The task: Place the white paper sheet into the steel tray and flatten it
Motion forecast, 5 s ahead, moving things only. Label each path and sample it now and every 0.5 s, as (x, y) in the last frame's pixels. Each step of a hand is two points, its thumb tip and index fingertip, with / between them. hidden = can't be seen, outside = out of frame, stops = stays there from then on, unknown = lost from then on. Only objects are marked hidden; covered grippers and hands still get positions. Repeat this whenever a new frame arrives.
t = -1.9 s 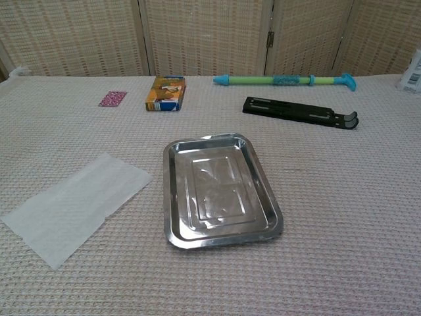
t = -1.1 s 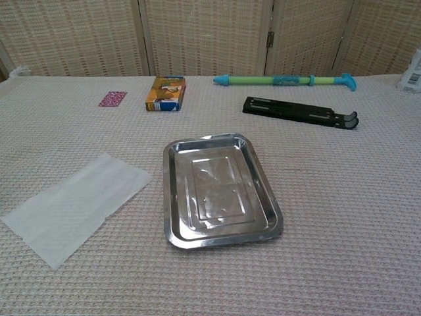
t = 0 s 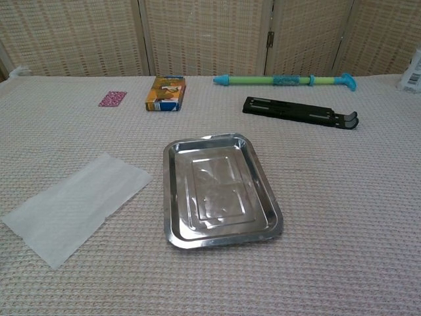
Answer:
white paper sheet: (78, 205) (78, 205) (78, 205) (78, 205) (78, 196) (76, 187) (72, 135) (154, 139) (204, 171) (204, 191) (203, 196)
five-fingered robot hand: outside (0, 256)/(13, 226) (14, 257)/(33, 228) (35, 250)/(56, 222) (41, 234)/(53, 217) (33, 218)/(43, 203) (24, 156)/(34, 140) (109, 158)/(117, 143) (165, 186)/(171, 173) (167, 210)/(174, 199) (170, 223)/(178, 211)

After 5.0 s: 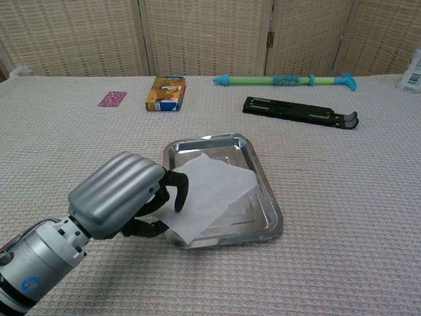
white paper sheet: (203, 196) (211, 200) (217, 210) (217, 207) (215, 204) (215, 204) (215, 204) (215, 204) (213, 202) (203, 197) (197, 192)
five-fingered robot hand: (170, 223)/(178, 211) (199, 243)/(227, 174) (209, 255)/(242, 189) (209, 258)/(248, 182) (201, 245)/(240, 180) (187, 214)/(230, 184) (195, 195)/(236, 185) (218, 192)/(247, 187) (223, 189)/(243, 189) (210, 185)/(224, 186) (207, 178)/(219, 177)

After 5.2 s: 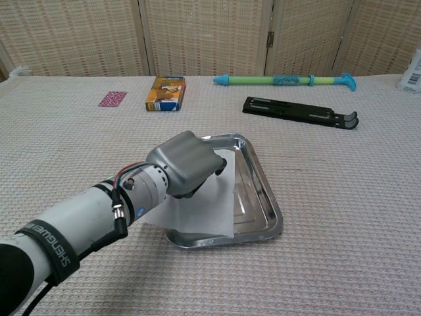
white paper sheet: (195, 191) (195, 191) (195, 191) (199, 192) (212, 192) (226, 191) (227, 191) (227, 191) (225, 192) (218, 193) (213, 194)
five-fingered robot hand: (206, 175)/(218, 174) (212, 186)/(225, 185) (196, 216)/(206, 215) (192, 225)/(205, 225) (207, 219)/(224, 217) (226, 205)/(248, 201) (223, 180)/(245, 177) (219, 164)/(238, 160) (215, 165)/(229, 164) (209, 169)/(222, 167) (206, 168)/(216, 167)

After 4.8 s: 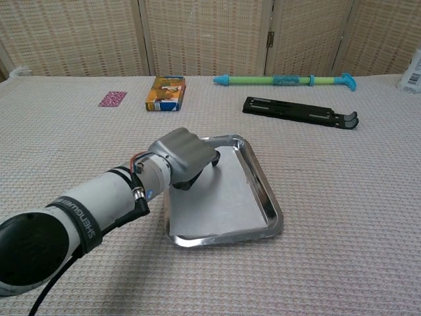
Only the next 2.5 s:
five-fingered robot hand: (203, 167)/(214, 166) (212, 170)/(221, 171) (212, 167)/(220, 166) (216, 165)/(226, 163) (227, 145)/(240, 143) (89, 92)/(128, 66)

